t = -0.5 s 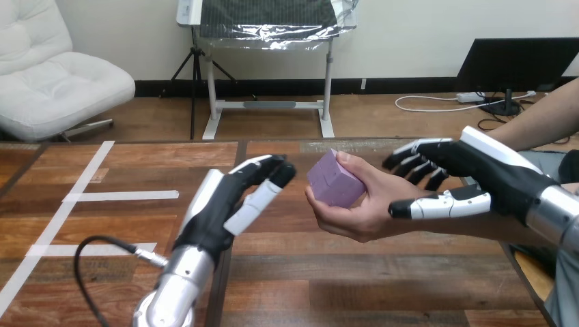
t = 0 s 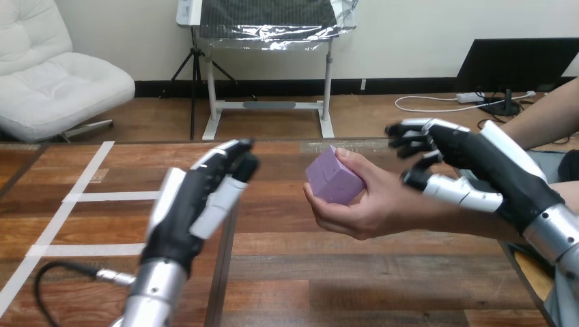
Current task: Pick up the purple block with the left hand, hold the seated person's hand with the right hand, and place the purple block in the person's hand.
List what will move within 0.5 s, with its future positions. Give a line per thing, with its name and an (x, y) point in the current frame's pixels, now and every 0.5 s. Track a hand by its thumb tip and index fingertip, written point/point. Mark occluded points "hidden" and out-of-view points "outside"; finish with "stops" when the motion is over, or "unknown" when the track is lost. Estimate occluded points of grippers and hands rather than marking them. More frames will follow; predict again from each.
left robot hand: (252, 159)/(251, 142) (204, 155)/(216, 128)
right robot hand: (403, 177)/(386, 130) (435, 149)/(400, 110)

